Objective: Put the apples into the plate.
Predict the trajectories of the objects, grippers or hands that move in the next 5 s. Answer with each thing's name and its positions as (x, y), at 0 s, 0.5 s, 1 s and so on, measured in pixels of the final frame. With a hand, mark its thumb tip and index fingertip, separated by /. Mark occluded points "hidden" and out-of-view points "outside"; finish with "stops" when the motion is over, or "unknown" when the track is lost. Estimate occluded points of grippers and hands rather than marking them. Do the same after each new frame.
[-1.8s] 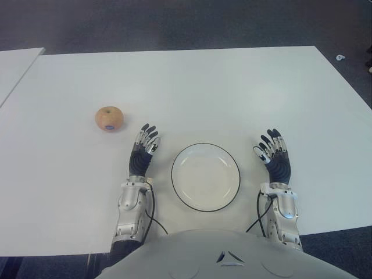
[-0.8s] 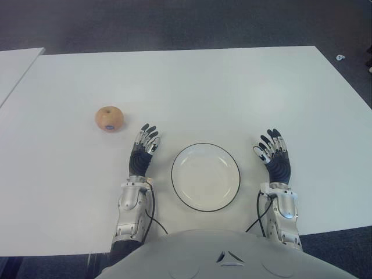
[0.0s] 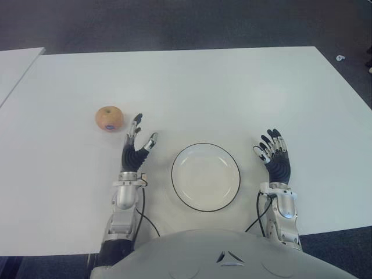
left robot hand: (156, 133)/(141, 114) (165, 124)/(142, 90) (158, 117)/(139, 75) (151, 108)/(135, 65) (139, 106)/(124, 67) (126, 106)/(112, 71) (112, 113)/(94, 81) (105, 115)/(88, 87) (107, 118)/(90, 90) (113, 120)/(97, 93) (118, 122)/(103, 95)
right robot hand: (254, 147)/(274, 129) (253, 146)/(272, 128) (251, 144)/(271, 126) (251, 143)/(270, 125) (251, 143)/(271, 124) (252, 142)/(271, 123) (256, 142)/(274, 124) (260, 142)/(278, 123) (264, 142)/(281, 123) (266, 142)/(283, 123) (267, 141)/(285, 123)

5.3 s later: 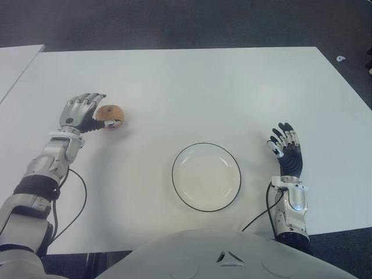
left robot hand: (121, 122)/(106, 95) (126, 123)/(112, 98) (128, 124)/(114, 100) (128, 125)/(115, 102) (128, 124)/(115, 101) (128, 123)/(114, 100) (128, 123)/(113, 103) (129, 123)/(112, 106) stops
right robot hand: (268, 141)/(285, 123) (269, 141)/(286, 123) (270, 141)/(288, 123) (272, 142)/(289, 124) (272, 145)/(290, 126) (272, 147)/(291, 128) (273, 148)/(291, 129) (273, 148)/(290, 130) stops

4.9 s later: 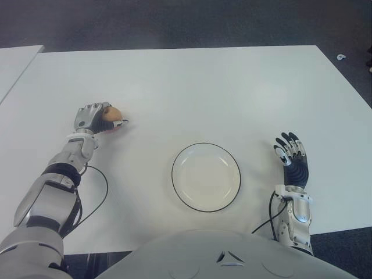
red-yellow apple: (109, 119) (114, 118) (126, 112) (139, 112) (153, 112) (167, 116) (183, 132) (198, 149) (208, 161) (211, 165) (211, 167)
left robot hand: (128, 121)/(111, 106) (132, 123)/(117, 105) (144, 121)/(130, 99) (156, 123)/(145, 99) (168, 126)/(161, 99) (180, 132)/(176, 102) (193, 150)/(194, 119) (206, 169)/(211, 137) (214, 182)/(222, 149) (215, 187)/(225, 154) (216, 191)/(226, 157)
right robot hand: (275, 149)/(289, 133) (276, 149)/(291, 133) (275, 148)/(290, 132) (274, 146)/(289, 130) (272, 144)/(288, 129) (271, 142)/(287, 127) (269, 142)/(285, 127) (268, 142)/(284, 126) (267, 142)/(282, 126) (266, 142)/(281, 126) (264, 142)/(280, 125)

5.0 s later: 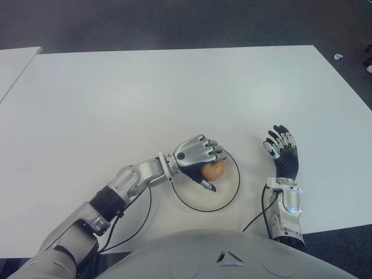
left robot hand: (216, 191)/(226, 157) (213, 192)/(224, 158) (214, 193)/(223, 158) (216, 189)/(228, 149) (217, 188)/(231, 145) (217, 187)/(232, 144) (210, 170)/(218, 129) (196, 128)/(186, 94) (151, 133)/(146, 125) (141, 137)/(135, 130) (143, 140)/(137, 132)
right robot hand: (264, 142)/(280, 125) (263, 142)/(279, 125) (262, 143)/(278, 124) (260, 143)/(279, 124) (260, 142)/(279, 124) (260, 141)/(279, 123) (260, 141)/(279, 123) (261, 141)/(278, 123) (259, 143)/(276, 125) stops

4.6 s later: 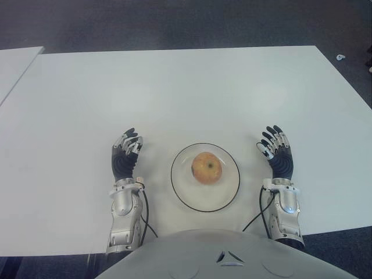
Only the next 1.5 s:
left robot hand: (141, 137)/(134, 128) (144, 140)/(137, 132) (146, 144)/(141, 136) (148, 147)/(145, 140)

